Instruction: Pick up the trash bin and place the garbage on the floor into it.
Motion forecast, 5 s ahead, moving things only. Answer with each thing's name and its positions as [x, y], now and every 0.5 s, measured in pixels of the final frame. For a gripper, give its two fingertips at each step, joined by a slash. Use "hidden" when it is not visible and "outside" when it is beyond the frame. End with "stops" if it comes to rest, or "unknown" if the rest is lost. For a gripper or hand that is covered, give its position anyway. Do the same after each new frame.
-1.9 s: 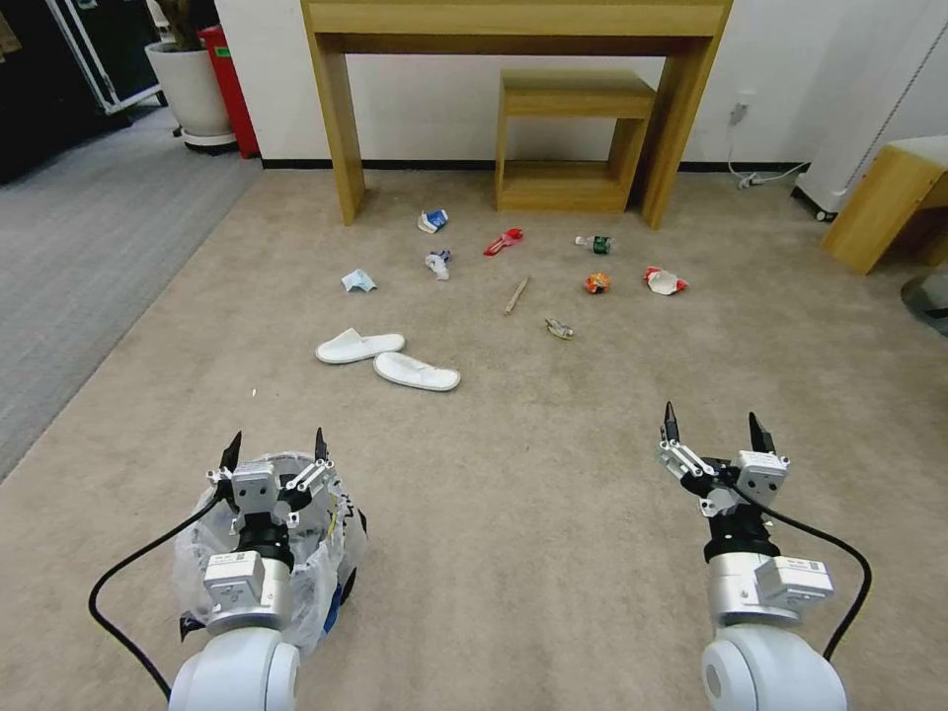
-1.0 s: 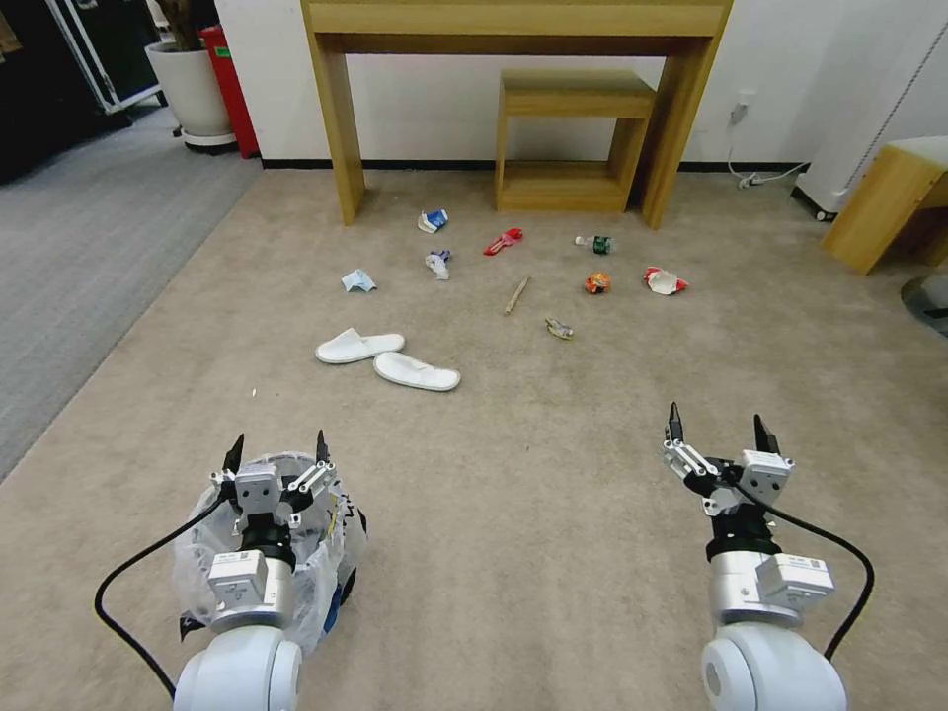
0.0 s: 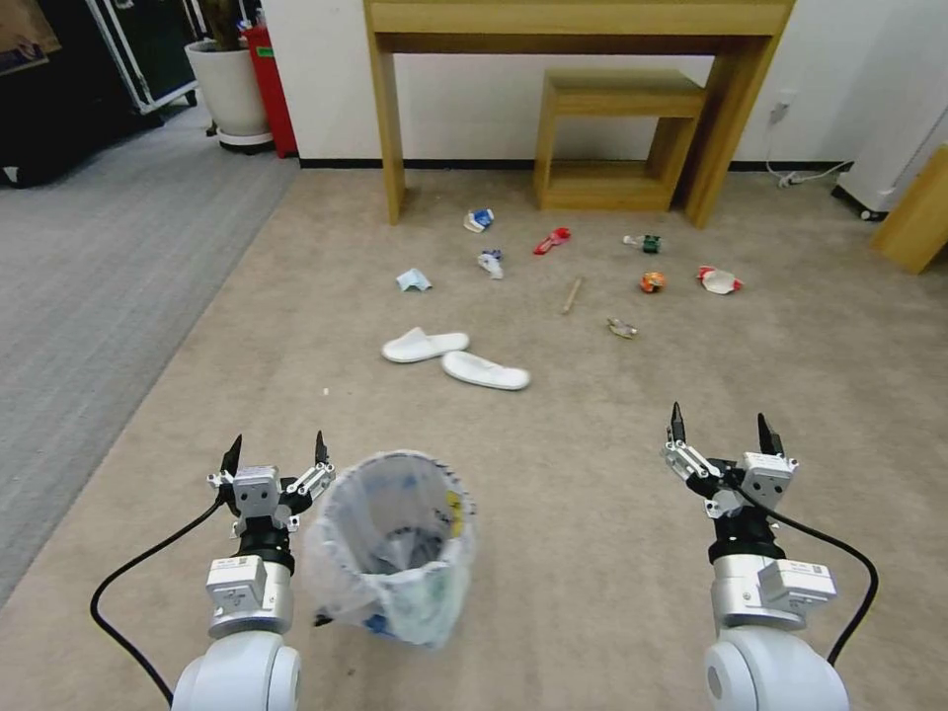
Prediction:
trash bin with plastic liner: [393, 550] [436, 548] stops
white slipper: [425, 345] [450, 345] stops
white slipper: [486, 370] [512, 372] stops
robot's left gripper: [244, 443]/[323, 438] [245, 445]/[323, 439] [249, 449]/[325, 443] [247, 462]/[322, 455] [250, 471]/[326, 464] [297, 518]/[370, 517] [306, 527]/[373, 527] [332, 538]/[394, 538] [353, 539]/[411, 539] [355, 533]/[411, 533] [352, 518]/[406, 520]
robot's right gripper: [761, 419]/[676, 408] [759, 415]/[675, 404] [759, 414]/[675, 403] [760, 409]/[676, 400] [753, 414]/[671, 405] [759, 416]/[677, 409] [755, 426]/[674, 419] [760, 439]/[679, 430] [774, 442]/[690, 432] [768, 441]/[686, 432] [763, 443]/[683, 433]

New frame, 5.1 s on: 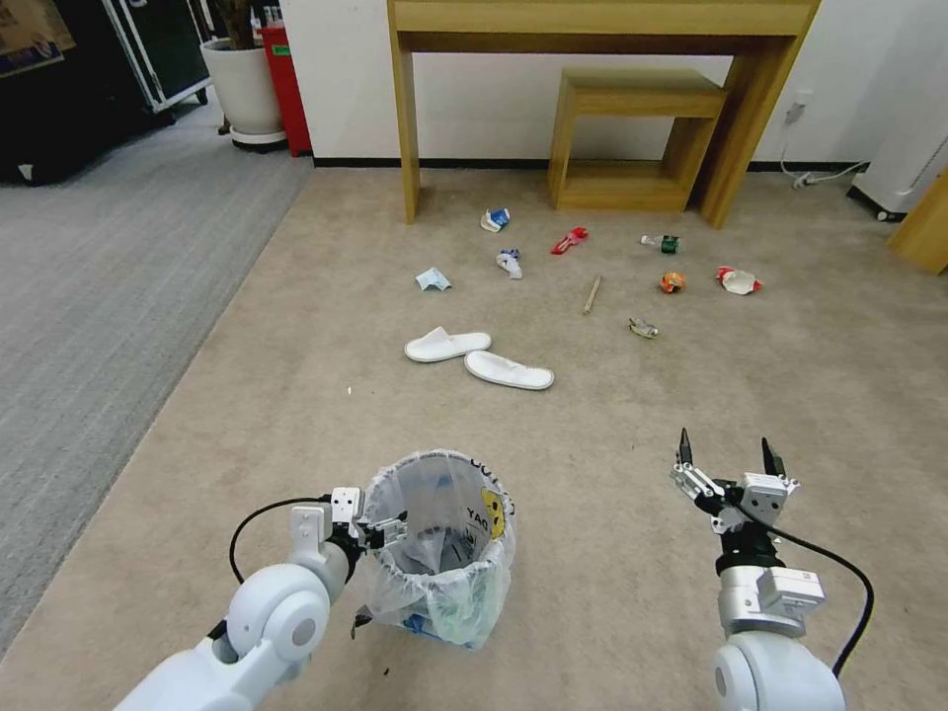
trash bin with plastic liner: [432, 548] [432, 548] [428, 551] [423, 555] [397, 557] [376, 554] [378, 559] [387, 566] stops
white slipper: [447, 345] [447, 345] [447, 345] [447, 345] [447, 345] [447, 345] [447, 345] [447, 345] [447, 345] [452, 345] [498, 346]
white slipper: [510, 372] [510, 372] [510, 372] [510, 372] [510, 372] [510, 372] [510, 372] [510, 372] [510, 372] [514, 372] [562, 372]
robot's left gripper: [352, 516]/[406, 518] [355, 522]/[395, 523] [363, 528]/[383, 528] [364, 537]/[366, 537] [342, 513]/[342, 513] [310, 512]/[310, 512] [307, 510]/[307, 510] [325, 516]/[325, 516] [329, 518]/[329, 518] stops

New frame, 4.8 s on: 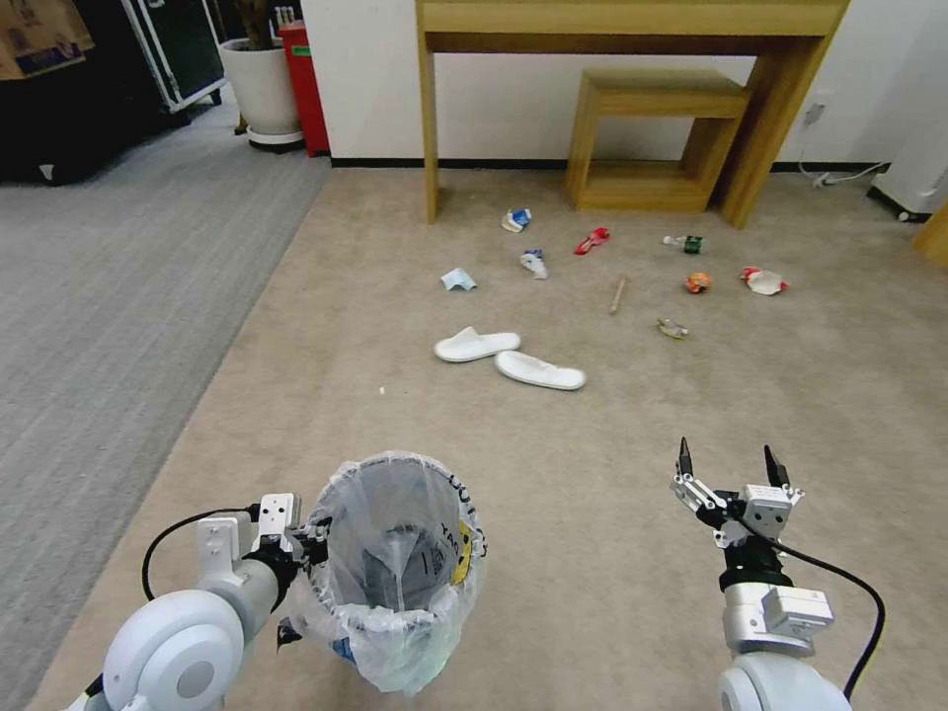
white slipper: [477, 345] [529, 347] [533, 347] [533, 351] [538, 379] [545, 421] [553, 464] [560, 504] [563, 522] [565, 535] [566, 536]
white slipper: [541, 372] [594, 373] [599, 373] [601, 377] [610, 409] [627, 458] [645, 507] [658, 555] [663, 575] [668, 588] [670, 590]
robot's right gripper: [767, 450]/[684, 442] [759, 449]/[677, 442] [756, 445]/[675, 439] [752, 443]/[672, 438] [752, 442]/[672, 438] [751, 442]/[671, 437] [751, 442]/[671, 437] [749, 446]/[671, 438] [752, 448]/[674, 439] [749, 461]/[675, 446] [684, 531]/[634, 494]

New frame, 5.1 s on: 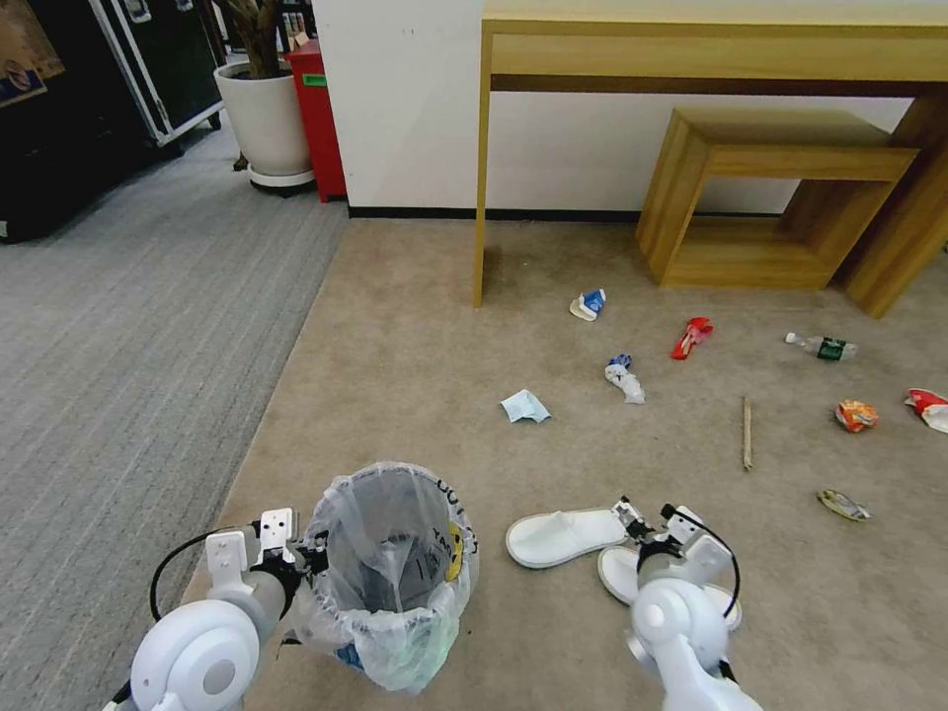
white slipper: [566, 536] [566, 536] [566, 536] [566, 536] [566, 536] [563, 534] [557, 529] [544, 511] [515, 424] [487, 394] [446, 418]
robot's right gripper: [672, 536]/[625, 498] [624, 543]/[583, 506] [602, 544]/[560, 511] [592, 543]/[548, 516] [582, 539]/[538, 513] [579, 538]/[543, 520] [564, 536]/[555, 532] [540, 513]/[540, 513] [517, 439]/[517, 438] [497, 421]/[496, 421] [460, 439]/[460, 440]

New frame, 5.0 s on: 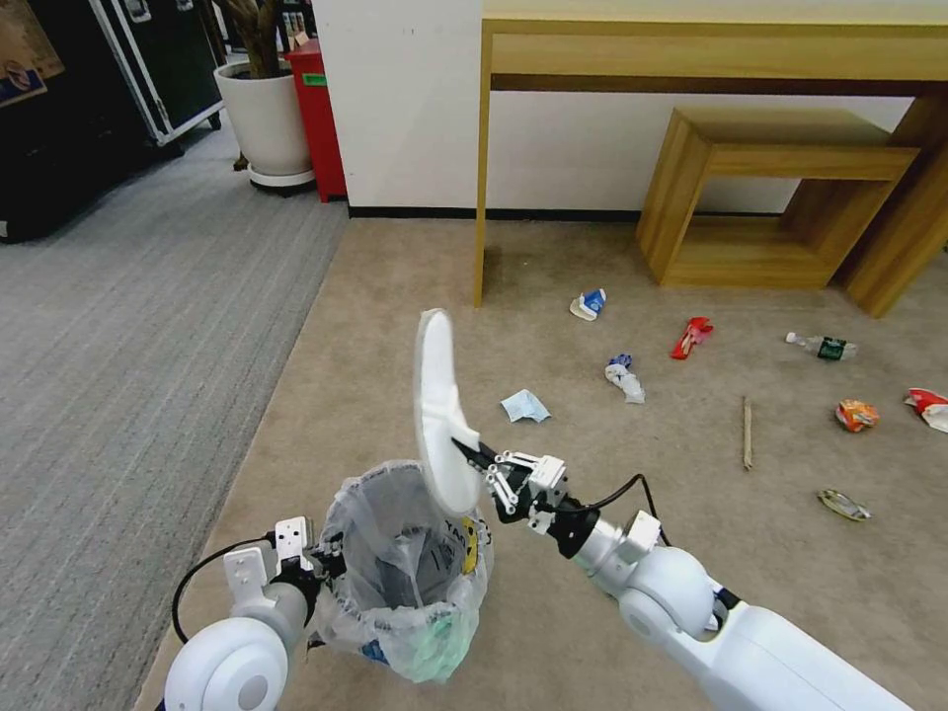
white slipper: [446, 418] [391, 437] [348, 461] [356, 505] [391, 566] [389, 566] [390, 569] stops
robot's right gripper: [460, 439]/[460, 440] [409, 465]/[409, 465] [368, 484]/[368, 484] [378, 499]/[371, 516] [418, 463]/[388, 512] [564, 411]/[512, 422] [660, 432]/[608, 422] [687, 448]/[631, 434] [706, 518]/[660, 480] [717, 562]/[682, 514] [706, 594]/[677, 546]

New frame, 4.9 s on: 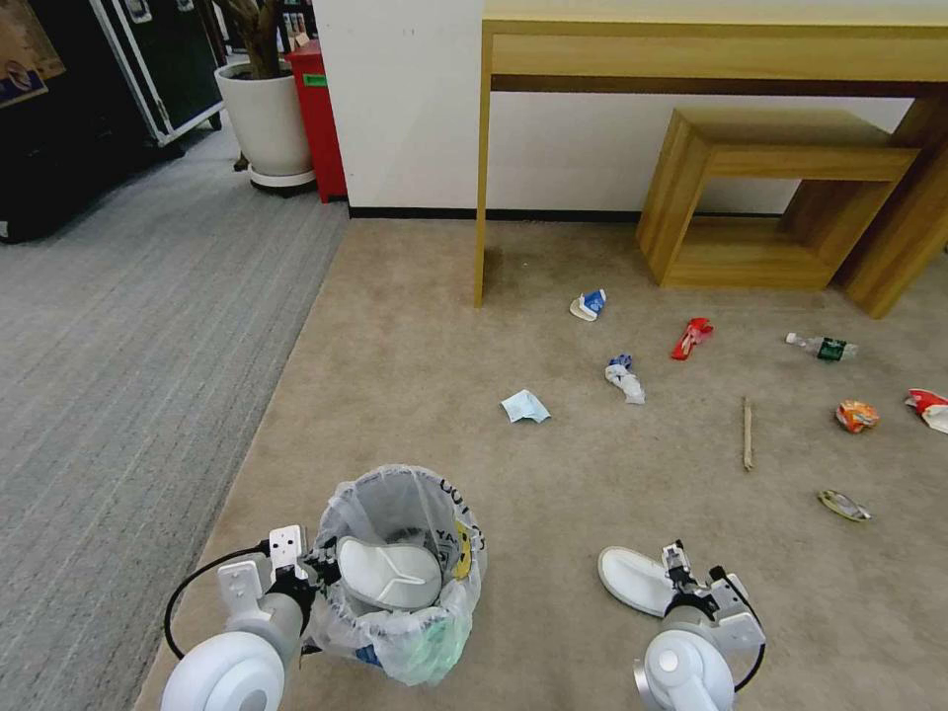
white slipper: [670, 590] [670, 590] [668, 591] [662, 598] [661, 600] [661, 600] [661, 600] [661, 600] [658, 599] [654, 599] [613, 553]
robot's right gripper: [708, 591]/[679, 543] [685, 601]/[657, 554] [676, 592]/[652, 547] [662, 589]/[645, 541] [665, 589]/[650, 541] [675, 579]/[641, 542] [722, 557]/[668, 555] [697, 577]/[652, 584] [672, 584]/[635, 592] [646, 578]/[634, 581] [604, 535]/[604, 535]

